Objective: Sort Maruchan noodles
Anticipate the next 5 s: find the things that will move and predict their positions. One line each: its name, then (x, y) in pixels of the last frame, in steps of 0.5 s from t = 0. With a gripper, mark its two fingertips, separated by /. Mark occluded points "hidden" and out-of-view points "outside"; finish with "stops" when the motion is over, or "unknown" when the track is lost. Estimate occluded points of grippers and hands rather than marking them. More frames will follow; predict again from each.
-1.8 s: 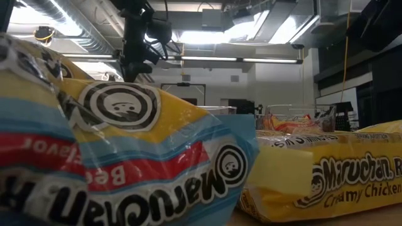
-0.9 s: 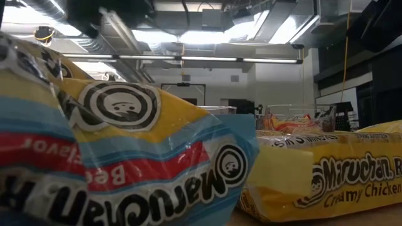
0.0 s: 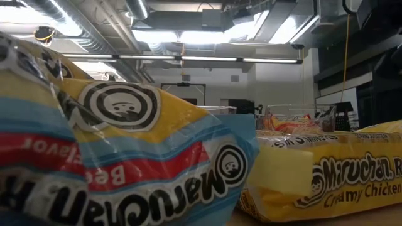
blue and yellow beef ramen packet: (110, 143) (110, 143) (114, 144) (137, 147) stops
blue and yellow beef ramen packet: hidden hidden hidden hidden hidden (93, 48) (99, 54) (111, 66) (123, 76) (128, 82) (129, 86)
robot's left gripper: outside outside outside outside outside (54, 5)/(54, 5) (123, 25)/(123, 25) (125, 37)/(125, 37) (124, 47)/(124, 47) (133, 60)/(133, 60) (131, 62)/(131, 62)

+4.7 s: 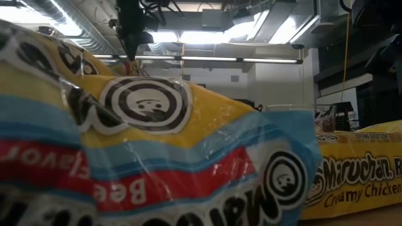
blue and yellow beef ramen packet: (129, 85) (130, 86) (131, 88) (132, 90) (137, 92) (139, 93) hidden hidden hidden hidden hidden
yellow ramen packet: (388, 143) (388, 143) (388, 143) (388, 143) (388, 143) (388, 143) (388, 143) (388, 143) (361, 127) (327, 108) (293, 88)
robot's left gripper: (132, 60)/(132, 60) (131, 63)/(131, 63) (136, 64)/(136, 64) (137, 65)/(137, 65) (140, 64)/(141, 65) (143, 66)/(144, 66) (94, 37)/(95, 33) (12, 49)/(4, 43) (20, 51)/(14, 44) (40, 54)/(35, 49) (53, 56)/(48, 51)
robot's right gripper: outside outside outside outside outside outside outside outside outside (365, 143)/(365, 144) (304, 90)/(304, 90)

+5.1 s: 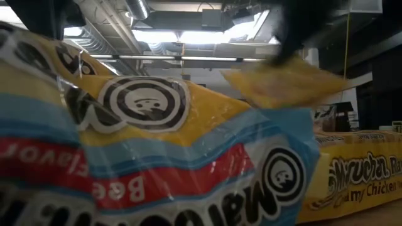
yellow ramen packet: (286, 84) (239, 87) (201, 94) hidden hidden hidden hidden hidden hidden hidden hidden
robot's right gripper: (276, 71)/(276, 71) (217, 54)/(217, 54) (203, 81)/(203, 81) (207, 93)/(207, 93) (210, 93)/(210, 93) (207, 92)/(210, 93) (204, 69)/(205, 77) (232, 102)/(232, 105) (204, 119)/(204, 121) (203, 144)/(203, 147) (192, 113)/(192, 113)

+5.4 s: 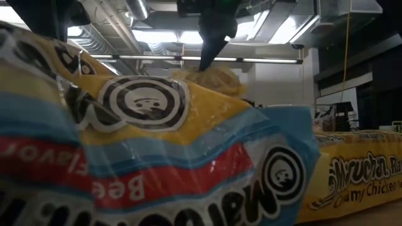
robot's left gripper: (61, 56)/(55, 53) (61, 56)/(56, 53) (64, 58)/(59, 55) (65, 58)/(60, 55) (65, 58)/(60, 55) (65, 58)/(60, 55) (71, 102)/(68, 102) (71, 122)/(64, 120) (57, 142)/(56, 142) (87, 108)/(87, 108) (145, 69)/(145, 69)
robot's right gripper: (202, 72)/(202, 72) (204, 77)/(204, 77) (197, 93)/(197, 93) (202, 103)/(202, 103) (204, 104)/(207, 103) (241, 71)/(244, 78) (287, 76)/(285, 77) (355, 103)/(352, 99) (367, 118)/(364, 113) (352, 116)/(350, 111) (353, 108)/(353, 102)

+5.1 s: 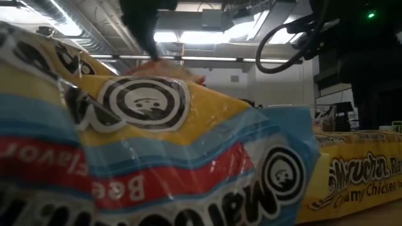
red ramen packet: (162, 80) (212, 71) (254, 63) (267, 61) (280, 60) (275, 77) (271, 95) (267, 113) stops
robot's left gripper: (157, 61)/(157, 61) (204, 47)/(204, 47) (249, 46)/(249, 46) (270, 49)/(270, 49) (272, 40)/(272, 40) (271, 37)/(273, 36) (255, 43)/(256, 41) (187, 28)/(188, 24) (46, 10)/(40, 4) (36, 53)/(33, 50) (42, 52)/(40, 49)
robot's right gripper: (359, 107)/(358, 101) outside outside outside outside outside outside outside outside (353, 115)/(348, 114) (284, 112)/(284, 119)

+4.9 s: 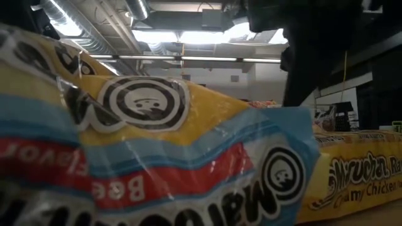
blue and yellow beef ramen packet: (134, 145) (111, 147) (87, 149) (63, 151) stops
yellow creamy chicken ramen packet: (330, 175) (301, 158) (272, 141) (242, 124) (231, 138) (220, 152) (220, 153) (217, 150) (204, 120) (186, 73) (203, 78)
robot's left gripper: (42, 52)/(40, 49) (42, 54)/(39, 51) (43, 54)/(40, 52) (47, 54)/(44, 52) (50, 55)/(47, 52) (51, 54)/(48, 52) (51, 54)/(49, 52) (55, 56)/(52, 54) stops
robot's right gripper: (286, 110)/(284, 114) (281, 142)/(283, 150) (253, 167)/(256, 171) (236, 160)/(236, 161) (222, 129)/(222, 129) (203, 115)/(209, 124) (198, 134)/(207, 143) (201, 140)/(207, 147) (194, 135)/(194, 135) (183, 44)/(183, 44) (200, 54)/(200, 54)

